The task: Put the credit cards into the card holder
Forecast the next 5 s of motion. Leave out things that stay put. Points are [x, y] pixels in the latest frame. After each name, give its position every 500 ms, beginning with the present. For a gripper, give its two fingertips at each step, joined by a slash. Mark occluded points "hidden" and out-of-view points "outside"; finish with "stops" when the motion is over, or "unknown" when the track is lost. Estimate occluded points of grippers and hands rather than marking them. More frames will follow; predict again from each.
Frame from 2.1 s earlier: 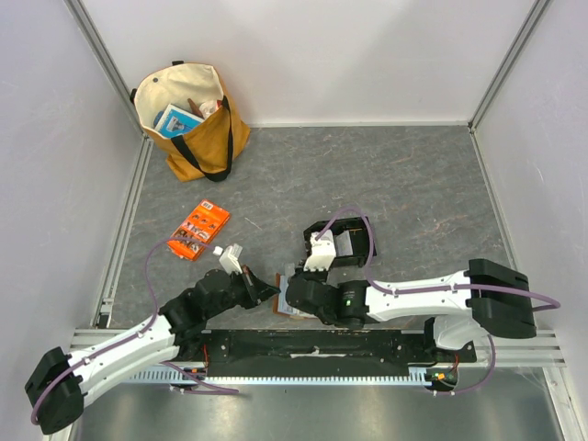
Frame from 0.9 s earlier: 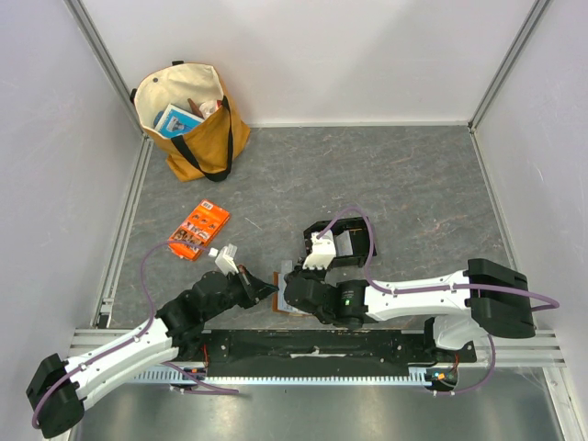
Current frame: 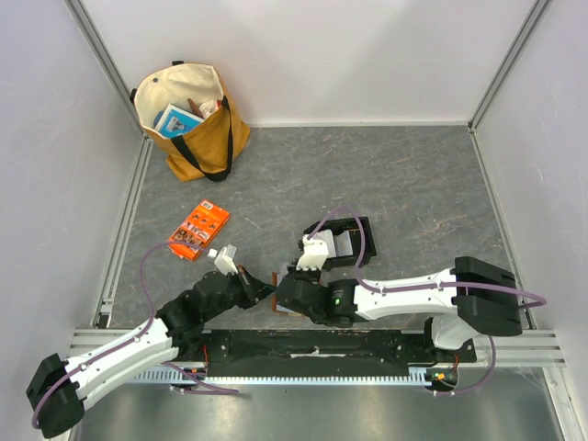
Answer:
pale grey credit card: [284, 278] hidden [302, 289] [302, 291] [302, 293] [300, 296] [298, 297] [295, 296] [294, 297] stops
robot's left gripper: [276, 287]/[276, 287] [275, 288]/[275, 288] [272, 290]/[272, 290] [268, 294]/[268, 294] stops
robot's right gripper: [285, 277]/[285, 277] [298, 280]/[298, 280] [305, 285]/[305, 285] [302, 275]/[302, 275] [303, 290]/[303, 290] [299, 294]/[299, 294] [298, 296]/[298, 296] [294, 294]/[294, 294] [292, 297]/[292, 297] [286, 295]/[288, 296] [282, 292]/[300, 293]

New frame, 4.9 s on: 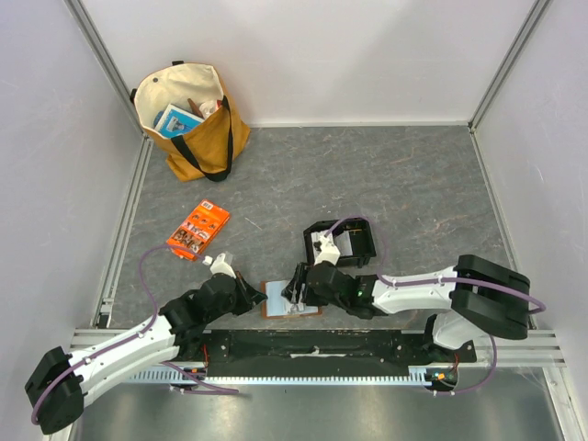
robot's right gripper: [284, 292]/[301, 293] [272, 300]/[289, 298] [275, 296]/[294, 293] [317, 231]/[341, 232] [316, 236]/[338, 239] [311, 236]/[331, 240] [317, 234]/[330, 237] [321, 237]/[333, 240] [329, 236]/[331, 236] [323, 235]/[337, 239] [321, 239]/[331, 242]

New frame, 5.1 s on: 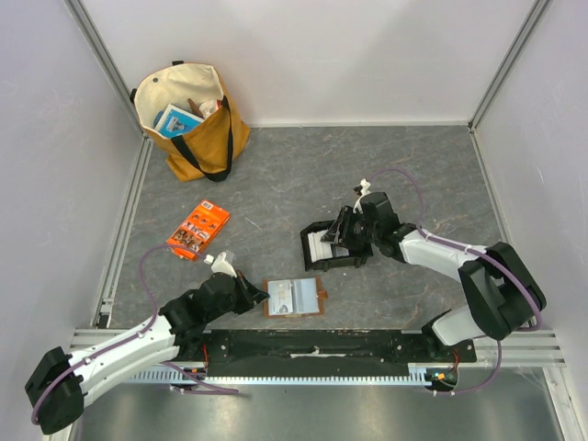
pale grey credit card: [338, 244] [333, 244] [333, 243] [335, 239] [335, 238] [300, 277] [285, 282] [280, 280] [280, 281] hidden hidden
robot's right gripper: [322, 239]/[330, 242] [331, 242]/[331, 242] [335, 245]/[335, 245] [337, 241]/[337, 241] [339, 234]/[339, 234] [302, 279]/[302, 279] [284, 280]/[284, 280] [283, 279]/[283, 279] [283, 282]/[283, 282] [288, 283]/[288, 283] [301, 280]/[301, 280]

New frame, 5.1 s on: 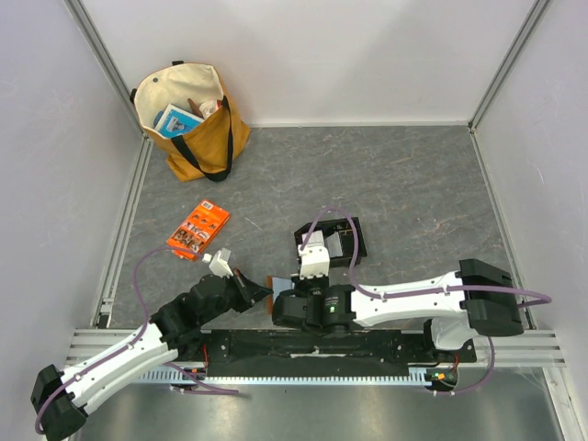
robot's right gripper: [304, 280]/[304, 280] [310, 285]/[310, 285] [301, 293]/[301, 293] [298, 296]/[298, 296] [301, 291]/[301, 291] [301, 294]/[301, 294] [300, 292]/[300, 292] [301, 294]/[301, 294] [298, 295]/[298, 295] [297, 298]/[297, 298] [298, 293]/[298, 293]

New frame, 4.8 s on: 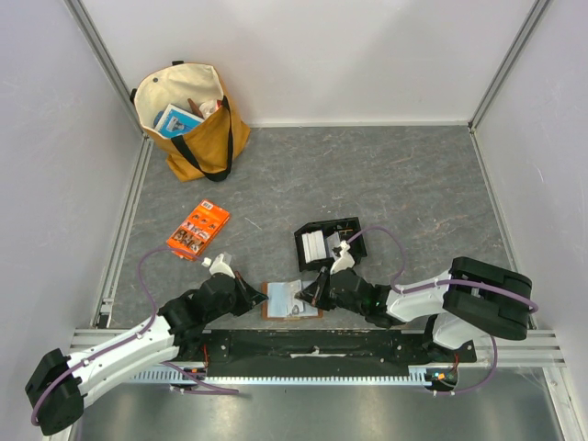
brown leather card holder: [292, 300] [291, 300] [292, 300] [292, 300] [292, 299] [294, 296] [292, 296] [286, 297] [299, 308] [313, 319] [323, 328]
pale grey credit card: [294, 298] [292, 298] [293, 299] [286, 299] [280, 298] [281, 295] [280, 296] [276, 294] [289, 302] [304, 313] hidden
robot's left gripper: [265, 297]/[265, 297] [265, 297]/[265, 297] [266, 296]/[266, 296] [266, 296]/[266, 296] [266, 296]/[266, 296] [268, 291]/[268, 291] [266, 293]/[266, 293] [265, 285]/[265, 285] [280, 292]/[280, 292] [302, 302]/[305, 303] [327, 317]/[334, 321]
robot's right gripper: [297, 295]/[297, 295] [294, 295]/[294, 295] [291, 293]/[299, 294] [278, 297]/[290, 296] [277, 300]/[290, 297] [294, 245]/[316, 244] [315, 231]/[337, 233] [319, 243]/[340, 243] [321, 270]/[337, 267] [323, 311]/[338, 305] [345, 308]/[361, 308]

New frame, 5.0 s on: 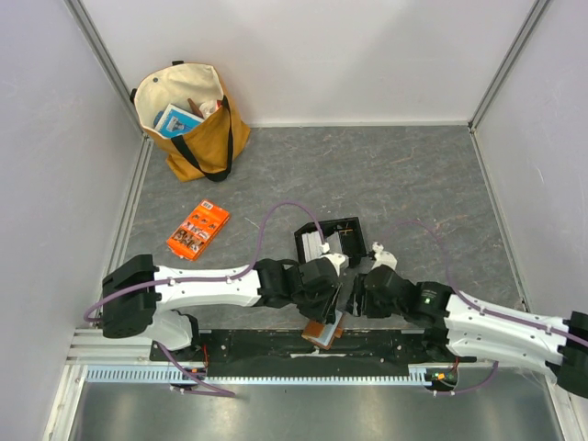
brown leather card holder: [323, 328] [318, 330] [310, 326] [289, 304] [283, 296] [280, 288] stops
robot's left gripper: [327, 317]/[334, 321] [328, 325]/[334, 328] [315, 328]/[320, 330] [289, 293]/[296, 294] [265, 295]/[281, 295] [255, 302]/[274, 299] [253, 287]/[272, 281] [260, 286]/[276, 282] [261, 285]/[277, 284] stops
robot's right gripper: [345, 308]/[361, 308] [348, 322]/[357, 322] [326, 327]/[332, 327] [308, 289]/[317, 289] [318, 283]/[330, 282] [320, 268]/[332, 265] [299, 289]/[312, 285] [284, 304]/[297, 298] [297, 301]/[309, 289] [289, 304]/[299, 288] [284, 298]/[289, 291]

